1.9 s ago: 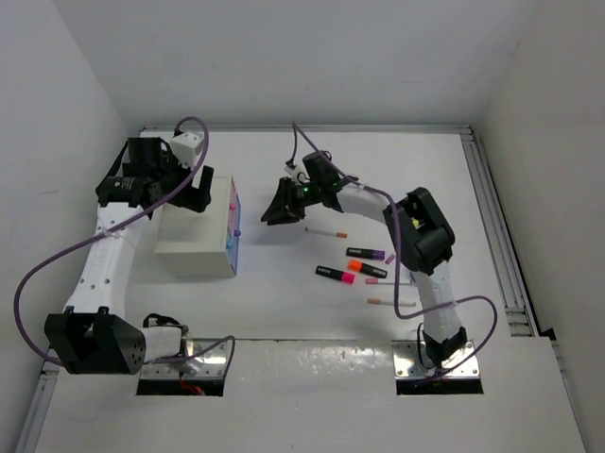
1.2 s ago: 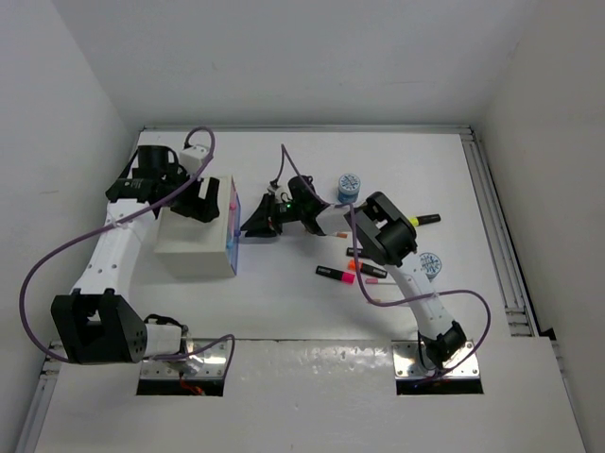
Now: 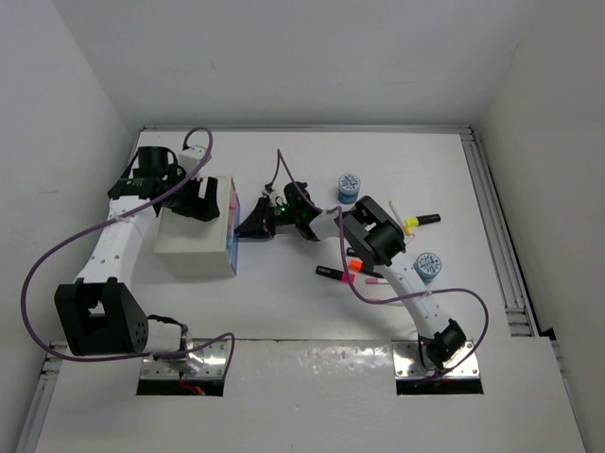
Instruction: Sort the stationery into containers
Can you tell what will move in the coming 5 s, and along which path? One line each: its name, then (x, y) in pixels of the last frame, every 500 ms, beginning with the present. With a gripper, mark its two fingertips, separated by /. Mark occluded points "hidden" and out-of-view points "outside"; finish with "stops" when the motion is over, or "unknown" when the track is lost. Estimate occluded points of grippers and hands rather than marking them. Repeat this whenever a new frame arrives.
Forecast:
wide blue drawer: (219, 233) (226, 231) (230, 229) (228, 230) (229, 231) (239, 230) (249, 227) stops
robot's left gripper: (195, 205)/(219, 213) (188, 202)/(214, 210) (193, 200)/(221, 210) (201, 200)/(232, 213) (198, 207)/(227, 222) (195, 207)/(224, 221) (193, 204)/(224, 219) (204, 199)/(233, 214) (212, 166)/(242, 183) (208, 171)/(238, 188) (208, 175)/(237, 192)
robot's right gripper: (236, 232)/(238, 235) (240, 232)/(241, 233) (249, 227)/(250, 228) (248, 228)/(249, 229) (247, 230)/(248, 231) (265, 227)/(266, 228) (272, 223)/(275, 228) (280, 201)/(287, 211) (322, 157)/(346, 154) (339, 180)/(365, 170) (342, 189)/(362, 178)

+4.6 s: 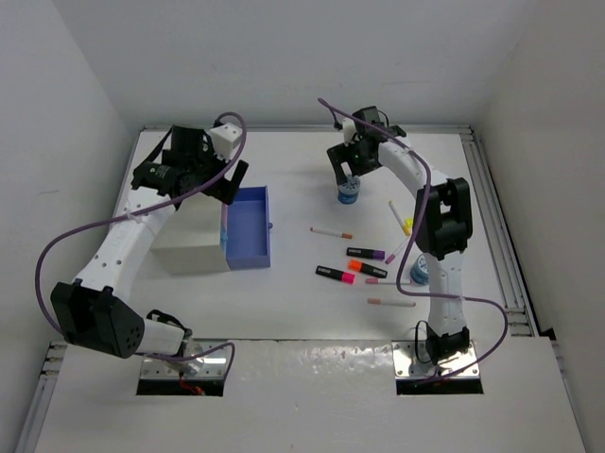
blue jar with patterned lid: (348, 189) (349, 189) (339, 194) (274, 193) (256, 200) (252, 203) (251, 207) stops
robot's left gripper: (208, 173)/(238, 190) (207, 176)/(237, 193) (205, 184)/(235, 200) (185, 180)/(218, 188) (181, 185)/(214, 189) (177, 186)/(209, 188) (177, 188)/(209, 189) (176, 185)/(208, 187) (180, 187)/(211, 193) (185, 195)/(215, 200) (184, 196)/(215, 202)
robot's right gripper: (340, 183)/(365, 172) (343, 190)/(359, 180) (337, 194)/(349, 182) (279, 195)/(282, 176) (258, 205)/(259, 185) (252, 210)/(253, 190) (249, 209)/(252, 186) (262, 164)/(273, 143) (393, 259)/(414, 246) (418, 270)/(442, 259) (416, 270)/(436, 261)

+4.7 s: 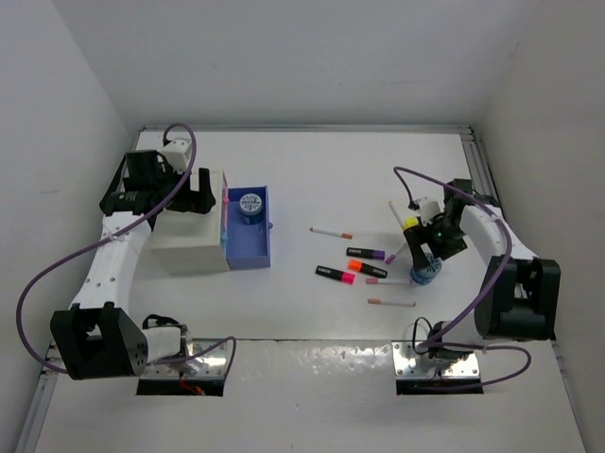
blue jar with patterned lid: (425, 269) (426, 269) (356, 216) (273, 197) (255, 210) (252, 232) (252, 237) stops
robot's left gripper: (184, 195)/(215, 200) (184, 196)/(215, 201) (185, 197)/(216, 202) (185, 192)/(216, 195) (177, 191)/(208, 191) (177, 192)/(208, 192) (177, 192)/(208, 192) (168, 192)/(200, 195) (137, 196)/(169, 195) (141, 207)/(168, 204) (149, 212)/(171, 208)
robot's right gripper: (415, 270)/(439, 259) (418, 269)/(435, 260) (378, 213)/(393, 199) (272, 199)/(280, 179) (254, 221)/(260, 201) (251, 242)/(254, 223) (246, 239)/(251, 213) (269, 192)/(274, 188) (278, 212)/(279, 212) (274, 218)/(275, 219) (276, 227)/(277, 227)

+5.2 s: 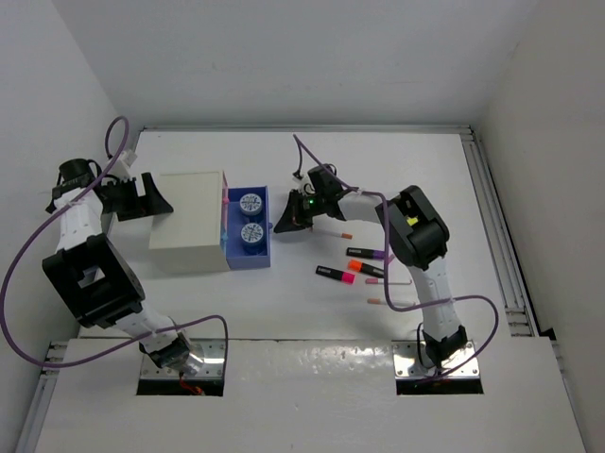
wide blue drawer: (249, 227) (242, 227) (230, 228) (224, 225) (216, 224) stops
blue jar with patterned lid: (251, 209) (244, 208) (232, 208) (226, 207) (219, 206) hidden hidden hidden hidden hidden hidden
blue jar with patterned lid: (252, 238) (247, 237) (234, 238) (228, 236) (219, 234) (216, 233) hidden hidden hidden hidden hidden
robot's left gripper: (150, 213)/(172, 209) (157, 215)/(177, 210) (159, 214)/(178, 210) (159, 211)/(178, 208) (160, 206)/(179, 203) (161, 203)/(181, 201) (162, 204)/(182, 202) (161, 203)/(182, 201) (148, 198)/(172, 193) (148, 168)/(176, 174) (176, 188)/(201, 195)
robot's right gripper: (275, 230)/(275, 231) (263, 231)/(264, 231) (248, 232)/(248, 233) (242, 230)/(243, 230) (232, 230)/(237, 232) (228, 228)/(236, 232) (224, 223)/(234, 228) (227, 220)/(237, 225) (250, 191)/(259, 195) (236, 185)/(242, 188) (226, 197)/(232, 202)

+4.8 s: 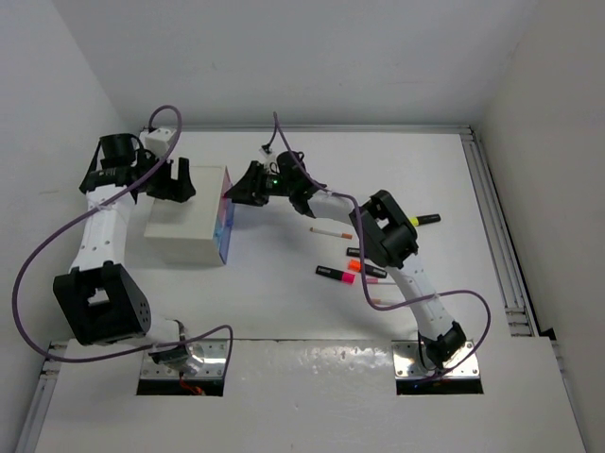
small pink drawer: (204, 195) (203, 195) (203, 195) (205, 195) (221, 195) (234, 196) (241, 197) stops
robot's left gripper: (170, 184)/(196, 191) (181, 192)/(206, 199) (180, 190)/(206, 198) (169, 188)/(198, 195) (162, 188)/(192, 192) (161, 186)/(191, 191) (160, 186)/(191, 190) (160, 186)/(191, 190) (176, 168)/(205, 174) (205, 162)/(231, 178) (219, 180)/(243, 198)
robot's right gripper: (227, 195)/(233, 199) (224, 194)/(229, 199) (224, 195)/(226, 197) (227, 195)/(229, 196) (242, 194)/(244, 196) (260, 196)/(261, 197) (265, 198)/(266, 199) (272, 194)/(277, 200) (283, 192)/(290, 196) (342, 204)/(349, 200) (366, 229)/(371, 224)

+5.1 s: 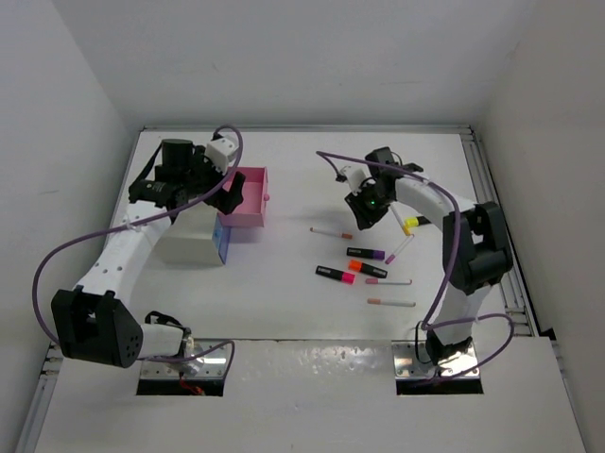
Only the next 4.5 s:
white drawer cabinet: (186, 215) (186, 215) (186, 215) (187, 215) (196, 217) (201, 219) stops
white pen with orange cap: (331, 233) (331, 233) (331, 227) (329, 223) hidden hidden (289, 199) (276, 197) (262, 194) (249, 192)
robot's left gripper: (219, 181)/(243, 199) (221, 189)/(244, 205) (224, 189)/(247, 204) (255, 202)/(274, 218) (279, 211)/(295, 227) (292, 228)/(300, 237) (272, 194)/(275, 196) (248, 188)/(252, 188) (238, 184)/(260, 187) (188, 151)/(210, 150)
robot's right gripper: (360, 228)/(365, 223) (341, 237)/(345, 229) (342, 232)/(342, 231) (335, 221)/(335, 220) (315, 225)/(315, 224) (310, 221)/(310, 220) (310, 201)/(313, 187) (322, 194)/(329, 185) (315, 201)/(321, 193) (268, 229)/(268, 228)

